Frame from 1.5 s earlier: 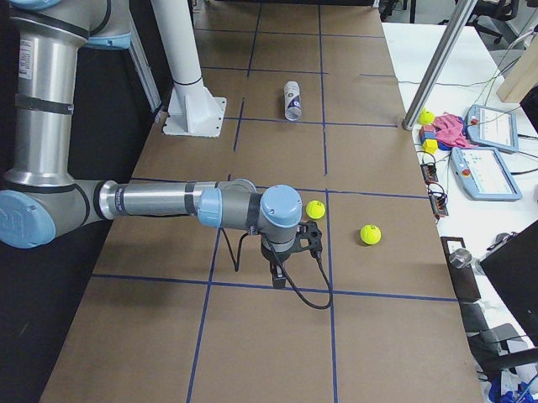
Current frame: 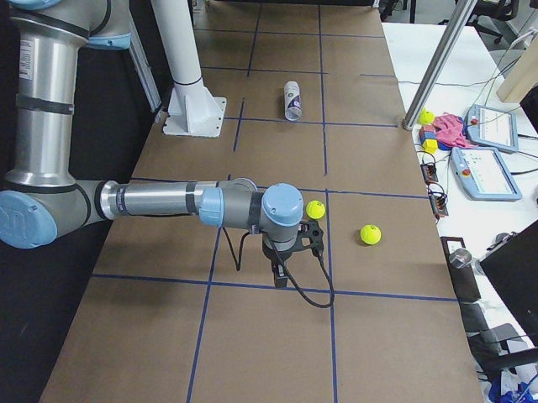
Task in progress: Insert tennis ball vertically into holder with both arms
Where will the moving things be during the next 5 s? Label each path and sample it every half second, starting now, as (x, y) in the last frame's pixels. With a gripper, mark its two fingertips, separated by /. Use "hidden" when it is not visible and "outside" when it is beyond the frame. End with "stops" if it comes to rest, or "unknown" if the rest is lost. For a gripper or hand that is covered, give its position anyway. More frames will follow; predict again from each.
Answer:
robot's left gripper: outside (328, 12)/(317, 18) (329, 38)/(314, 42) (316, 65)/(300, 69) (304, 82)/(285, 87) (302, 92)/(284, 96) (301, 99)/(283, 103) (302, 102)/(284, 106) (304, 108)/(286, 112) (303, 111)/(286, 114) (301, 112)/(289, 114)

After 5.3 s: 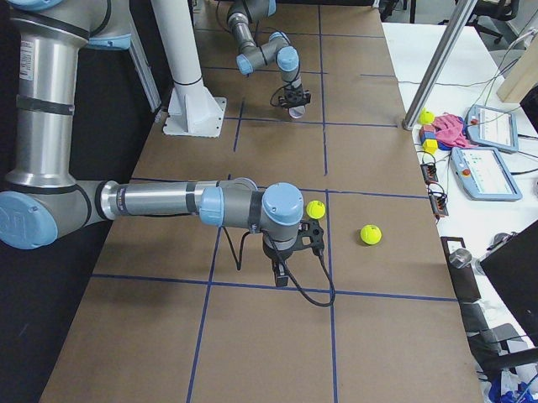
tennis ball can: (295, 100) (299, 93) (304, 86) (308, 79) (307, 89) (305, 97) (306, 99) stops
robot's left gripper: (302, 109)/(291, 112) (311, 94)/(298, 99) (321, 83)/(308, 87) (320, 75)/(307, 78) (318, 74)/(305, 77) (313, 89)/(301, 91) (315, 91)/(301, 94) stops
robot's right gripper: (274, 250)/(279, 280) (274, 250)/(279, 280) (275, 250)/(280, 280) (275, 249)/(280, 279) (275, 250)/(280, 279) (275, 250)/(280, 279) (275, 250)/(280, 279) (275, 250)/(280, 279) (281, 243)/(289, 271) (297, 211)/(307, 236) (305, 194)/(314, 216)

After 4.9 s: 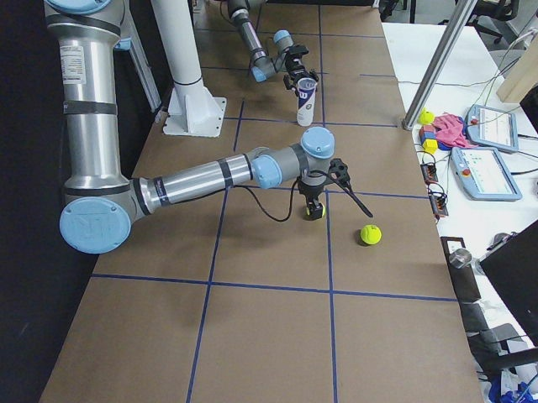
yellow tennis ball: (315, 209) (315, 209) (315, 209) (316, 200) (316, 190) (315, 171) (309, 126) (304, 89) (304, 76) (304, 89) (304, 107)
robot's right gripper: (304, 195)/(313, 217) (316, 195)/(325, 215) (314, 195)/(323, 214) (310, 201)/(319, 218) (314, 197)/(320, 210) (316, 166)/(321, 179) (309, 112)/(311, 124) (301, 82)/(300, 94) (304, 71)/(302, 82) stops

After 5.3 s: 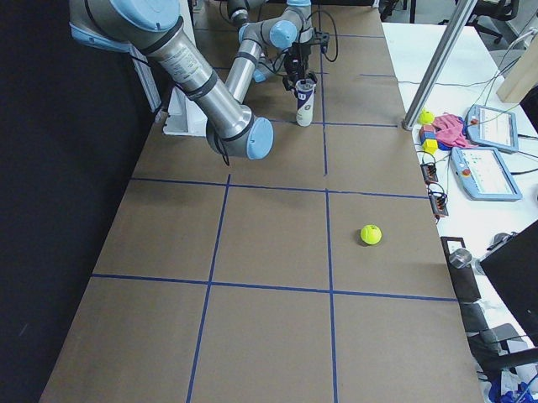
yellow tennis ball: (371, 234) (371, 234) (371, 234) (371, 234) (371, 234) (371, 234) (371, 234) (371, 234) (373, 229) (375, 223) (374, 210)
robot's right gripper: (305, 71)/(303, 84) (306, 70)/(305, 85) (318, 84)/(320, 99) (333, 114)/(339, 129) (342, 153)/(352, 170) (355, 188)/(368, 206) (360, 217)/(376, 234) (362, 222)/(378, 238) (363, 225)/(379, 240) (365, 230)/(377, 240) (370, 207)/(381, 218)

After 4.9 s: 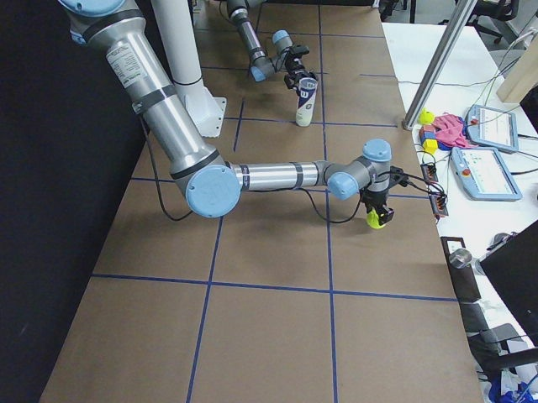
yellow tennis ball: (377, 218) (362, 170) (345, 123) (322, 82) (316, 75) (311, 69) (307, 94) (305, 106) (305, 106) (305, 106) hidden
robot's left gripper: (316, 91)/(301, 95) (315, 92)/(301, 95) (315, 92)/(300, 95) (315, 92)/(301, 96) (316, 92)/(301, 96) (316, 92)/(301, 96) (316, 92)/(301, 96) (316, 92)/(301, 96) (316, 87)/(299, 91) (321, 75)/(303, 79) (336, 62)/(320, 68)
robot's right gripper: (370, 213)/(381, 223) (365, 169)/(373, 181) (341, 115)/(344, 127) (320, 75)/(320, 86) (314, 62)/(312, 71) (311, 64)/(309, 73) (310, 61)/(307, 75) (308, 62)/(305, 76) (305, 75)/(305, 90) (312, 96)/(316, 111) (318, 122)/(326, 138)

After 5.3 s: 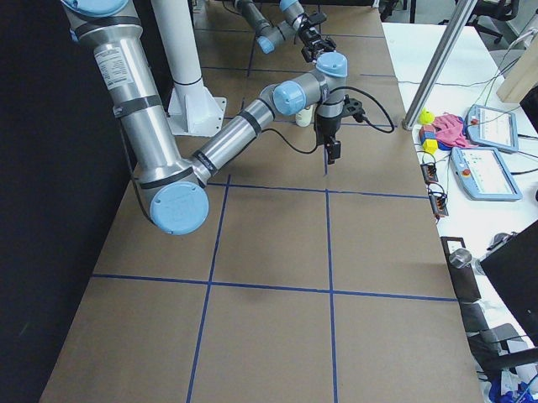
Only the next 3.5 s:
robot's left gripper: (336, 60)/(321, 68) (332, 55)/(319, 65) (336, 38)/(327, 48) (329, 19)/(322, 27) outside/(312, 7) outside/(298, 3) outside outside
robot's right gripper: (320, 145)/(330, 163) (314, 188)/(328, 210) (301, 230)/(316, 256) (288, 243)/(297, 272) (287, 244)/(296, 273) stops

